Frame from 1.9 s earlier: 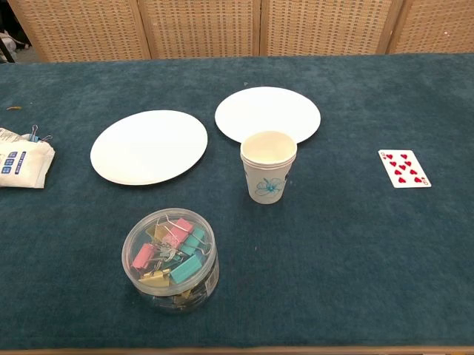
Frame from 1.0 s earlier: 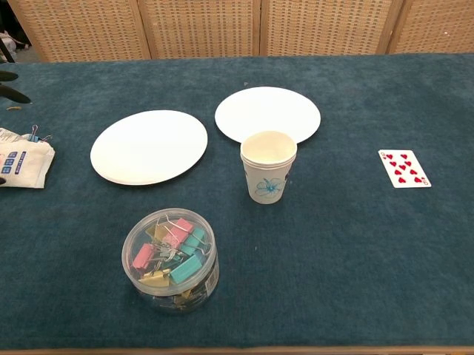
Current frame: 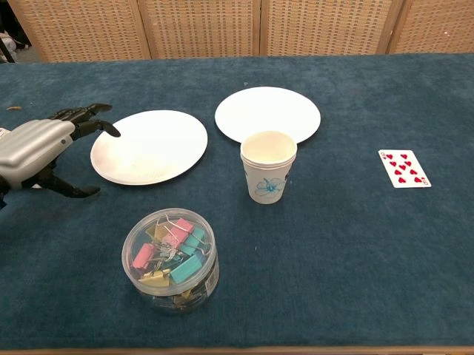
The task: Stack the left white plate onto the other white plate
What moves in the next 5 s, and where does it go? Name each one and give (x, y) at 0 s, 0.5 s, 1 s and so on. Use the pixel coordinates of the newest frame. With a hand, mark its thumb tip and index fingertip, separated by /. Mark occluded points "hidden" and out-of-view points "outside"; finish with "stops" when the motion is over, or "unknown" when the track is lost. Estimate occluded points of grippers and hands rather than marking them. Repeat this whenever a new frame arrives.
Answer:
white paper plate: (149, 147) (149, 146) (148, 142) (144, 126) (149, 65) (195, 38) (240, 54) (263, 74) (267, 88) (261, 103) (255, 112)
five-fingered robot hand: (99, 189)/(119, 135) (118, 180)/(135, 141) (116, 169)/(122, 160) (111, 134)/(114, 127) (111, 64)/(111, 56) (159, 30)/(160, 21) (212, 45)/(214, 37) (241, 65)/(244, 58) (245, 84)/(247, 78) (235, 112)/(243, 99) (228, 131)/(244, 83)

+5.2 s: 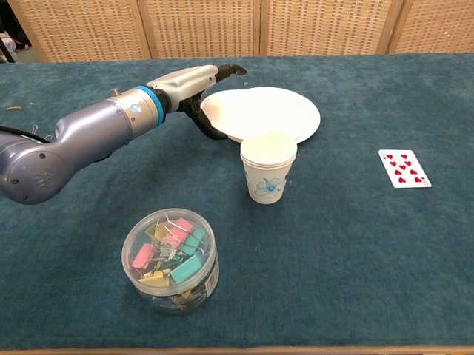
five-fingered robot hand: (226, 138)/(245, 72) (213, 139)/(239, 71) (213, 137)/(243, 70) (226, 135)/(254, 70) (230, 138)/(256, 76) (248, 129)/(273, 66) (235, 128)/(269, 65) (193, 147)/(239, 90) (192, 165)/(236, 113) (210, 167)/(251, 117) (220, 166)/(257, 117)

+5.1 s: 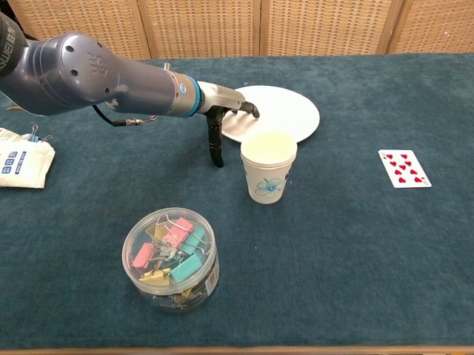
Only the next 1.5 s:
five-fingered robot hand: (221, 166)/(258, 117) (222, 150)/(258, 97) (175, 108)/(213, 41) (58, 72)/(93, 0)

